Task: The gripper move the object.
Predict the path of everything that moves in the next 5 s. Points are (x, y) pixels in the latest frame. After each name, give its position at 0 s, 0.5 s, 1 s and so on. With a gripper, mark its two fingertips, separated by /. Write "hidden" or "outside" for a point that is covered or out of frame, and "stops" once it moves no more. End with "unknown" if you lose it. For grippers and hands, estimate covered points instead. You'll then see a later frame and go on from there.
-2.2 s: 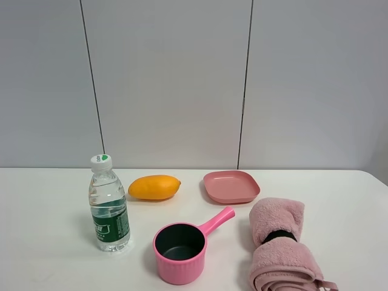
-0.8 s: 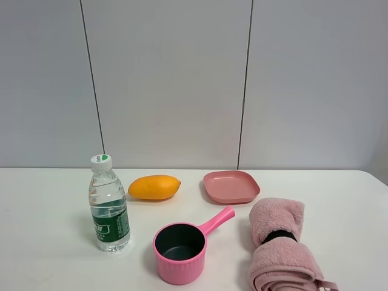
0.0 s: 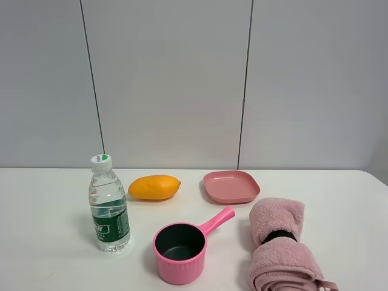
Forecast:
black robot gripper: outside outside (43, 110)/(10, 118) (58, 136)/(33, 138) (79, 141)/(71, 138) (100, 145)/(96, 143) (96, 177)/(88, 172) (111, 188)/(93, 176) (121, 204)/(102, 188) (129, 211)/(111, 194) (138, 206)/(119, 190)

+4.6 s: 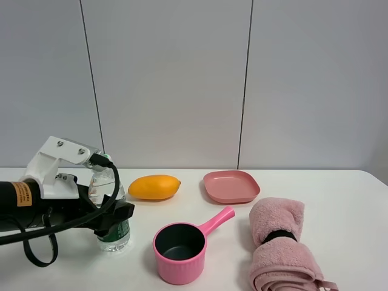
clear water bottle with green label: (109, 207) (109, 207) (109, 207) (111, 207) (128, 173) (173, 80) (226, 75) (223, 120) (223, 135) (225, 145) (229, 148)
black robot gripper: (132, 210)/(114, 193) (140, 205)/(121, 189) (144, 206)/(125, 190) (140, 204)/(126, 193) (153, 170)/(142, 162) (198, 80)/(184, 76) (249, 72)/(236, 69) (248, 116)/(236, 108) (249, 134)/(236, 125) (252, 147)/(238, 136) (255, 151)/(243, 140)

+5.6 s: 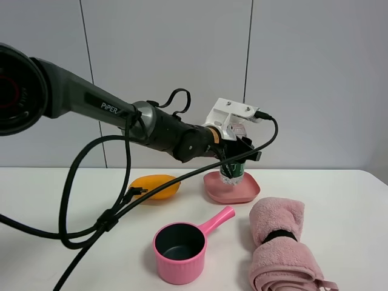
clear water bottle with green label: (234, 151) (233, 156) (232, 162) stops
black robot gripper: (259, 156)/(249, 144) (259, 159)/(247, 147) (259, 157)/(245, 144) (257, 137)/(239, 130) (242, 91)/(227, 99) (198, 70)/(156, 58) outside outside outside outside outside

